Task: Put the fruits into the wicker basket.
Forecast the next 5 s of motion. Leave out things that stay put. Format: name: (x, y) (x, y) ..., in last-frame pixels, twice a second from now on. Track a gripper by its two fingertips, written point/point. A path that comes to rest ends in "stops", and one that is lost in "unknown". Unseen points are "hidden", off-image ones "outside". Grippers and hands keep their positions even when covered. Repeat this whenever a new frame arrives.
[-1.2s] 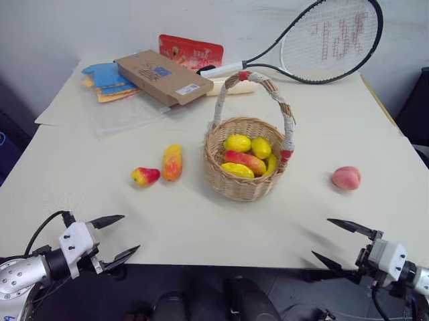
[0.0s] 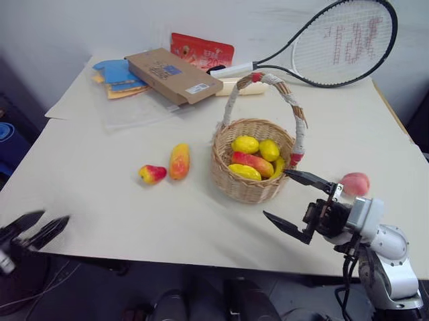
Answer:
small red and yellow pear: (152, 174) (149, 174) (143, 175) (190, 147) (249, 155) (261, 162) (263, 165) (265, 166) (268, 166) (270, 166) (266, 165)
yellow-orange mango: (180, 161) (176, 161) (170, 162) (178, 161) (173, 162) (172, 162) (172, 162) (175, 162) (188, 155) (235, 135) (241, 148)
pink peach: (355, 185) (351, 182) (346, 179) (354, 183) (349, 179) (348, 179) (349, 180) (350, 181) (354, 182) (357, 183) (353, 179)
wicker basket with handle: (255, 150) (251, 149) (245, 148) (254, 149) (247, 148) (246, 148) (247, 148) (248, 148) (252, 149) (254, 149) (251, 147)
left gripper: (45, 211)/(70, 217) (105, 176)/(121, 189) (143, 171)/(151, 184) (187, 140)/(196, 161) (226, 123)/(238, 151) (208, 129)/(220, 150) (180, 138)/(190, 147) (168, 148)/(178, 153) (188, 151)/(197, 164) (232, 128)/(241, 153) (204, 130)/(210, 162)
right gripper: (283, 171)/(263, 211) (276, 176)/(258, 215) (274, 187)/(258, 224) (302, 175)/(274, 203) (305, 178)/(273, 203) (295, 181)/(267, 209) (285, 182)/(261, 215) (279, 182)/(257, 217) (288, 178)/(264, 212) (326, 167)/(295, 196) (376, 194)/(338, 210)

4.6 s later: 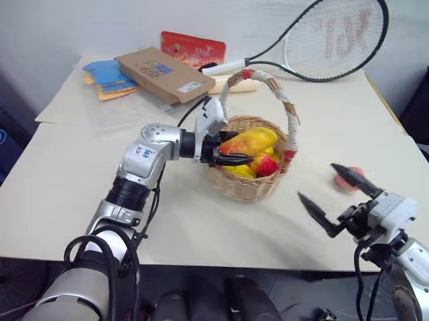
small red and yellow pear: (264, 165) (267, 165) (261, 163) (262, 162) (263, 162) (260, 161) (264, 161) (266, 161) (267, 161) (271, 164) (324, 158)
yellow-orange mango: (249, 143) (239, 150) (229, 152) (229, 151) (230, 151) (228, 151) (232, 149) (233, 149) (233, 150) (237, 150) (298, 134)
pink peach: (350, 179) (353, 180) (348, 176) (349, 176) (344, 173) (299, 169) (264, 158) (254, 159) (247, 164) (247, 167) (299, 151)
wicker basket with handle: (248, 147) (251, 147) (246, 146) (246, 145) (247, 145) (245, 144) (251, 143) (250, 143) (248, 143) (253, 144) (314, 133)
left gripper: (244, 134)/(254, 159) (194, 128)/(199, 163) (182, 143)/(186, 180) (184, 144)/(189, 181) (185, 143)/(191, 180) (176, 149)/(184, 183) (174, 149)/(182, 182) (175, 147)/(184, 181) (177, 146)/(185, 180) (178, 148)/(185, 182) (185, 145)/(192, 178)
right gripper: (330, 164)/(298, 193) (387, 201)/(349, 214) (389, 175)/(353, 186) (355, 166)/(337, 174) (339, 166)/(326, 173) (295, 158)/(277, 178) (266, 149)/(245, 163) (276, 141)/(256, 158) (294, 132)/(276, 156) (290, 135)/(281, 148) (347, 130)/(341, 135)

